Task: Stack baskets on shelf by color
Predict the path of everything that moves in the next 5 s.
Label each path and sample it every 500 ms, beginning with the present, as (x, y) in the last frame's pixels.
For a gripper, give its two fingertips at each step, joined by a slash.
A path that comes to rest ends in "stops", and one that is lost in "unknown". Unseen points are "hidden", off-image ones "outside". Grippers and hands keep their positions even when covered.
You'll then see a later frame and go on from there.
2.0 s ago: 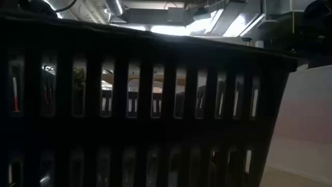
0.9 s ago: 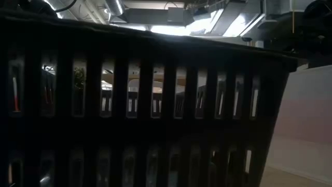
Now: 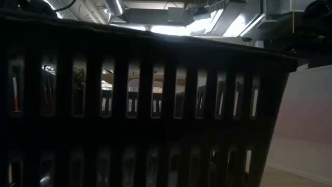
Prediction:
right gripper: (262, 39)/(270, 42) (260, 34)/(269, 37) (258, 32)/(267, 35) (247, 35)/(258, 40) (240, 60)/(254, 63) (236, 86)/(247, 88) (227, 84)/(233, 85) (216, 68)/(220, 69) (206, 66)/(210, 67) (201, 70)/(205, 71) (201, 73)/(205, 74)

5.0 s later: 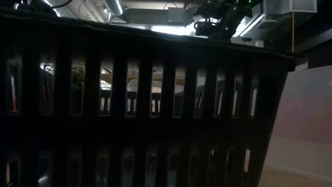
large black slotted basket: (139, 108) (139, 108) (139, 108) (139, 108) (139, 108) (139, 108) (139, 108) (119, 104) (104, 102) (101, 102) (101, 102)
translucent white plastic bin: (296, 122) (296, 122) (296, 122) (296, 122) (296, 122) (296, 122) (296, 122) (281, 122) (269, 122) stops
small red basket: (303, 121) (303, 121) (303, 121) (303, 121) (303, 121) (303, 121) (303, 121) (284, 73) (220, 23) (195, 31) (193, 48)
right gripper: (201, 73)/(205, 74) (198, 69)/(208, 71) (198, 53)/(209, 55) (247, 45)/(259, 48) (278, 72)/(293, 74) (296, 94)/(309, 97) (304, 107)/(311, 109) (293, 77)/(298, 78) (220, 29)/(224, 30) (193, 34)/(197, 35) (200, 53)/(203, 54)

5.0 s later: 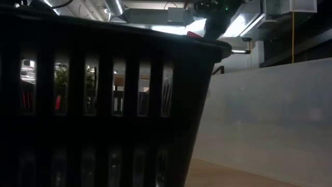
small red basket: (193, 48) (195, 51) (196, 53) (200, 72) stops
right gripper: (200, 53)/(203, 54) (202, 56)/(205, 57) (202, 56)/(208, 58) (197, 46)/(208, 48) (243, 32)/(256, 34) outside outside (266, 83)/(281, 85) (274, 93)/(286, 95) (282, 103)/(292, 105) (288, 112)/(294, 113)

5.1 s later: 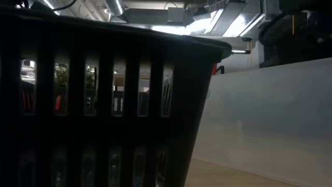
right gripper: (288, 112)/(293, 113) (290, 109)/(295, 110) (231, 81)/(235, 82) (192, 69)/(196, 70) (153, 57)/(157, 58) (151, 65)/(155, 67) (150, 74)/(154, 75) (148, 81)/(152, 82) stops

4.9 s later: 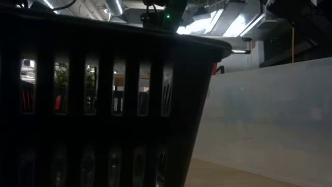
right gripper: (147, 78)/(151, 79) (148, 79)/(152, 80) (148, 79)/(153, 80) (149, 80)/(154, 81) (149, 79)/(156, 81) (152, 72)/(163, 74) (173, 49)/(182, 50) (219, 40)/(225, 41) (252, 65)/(262, 68) outside outside
left gripper: outside outside outside outside outside outside outside outside (101, 47)/(114, 47) (107, 51)/(120, 51) (117, 59)/(130, 59)

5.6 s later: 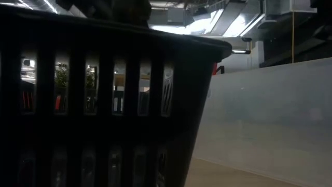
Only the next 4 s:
left gripper: (130, 68)/(143, 68) (130, 88)/(143, 88) (123, 89)/(134, 89) (131, 88)/(139, 88) (128, 97)/(136, 97) (126, 101)/(135, 101) (136, 95)/(144, 95) (134, 93)/(143, 93) (123, 95)/(133, 95)

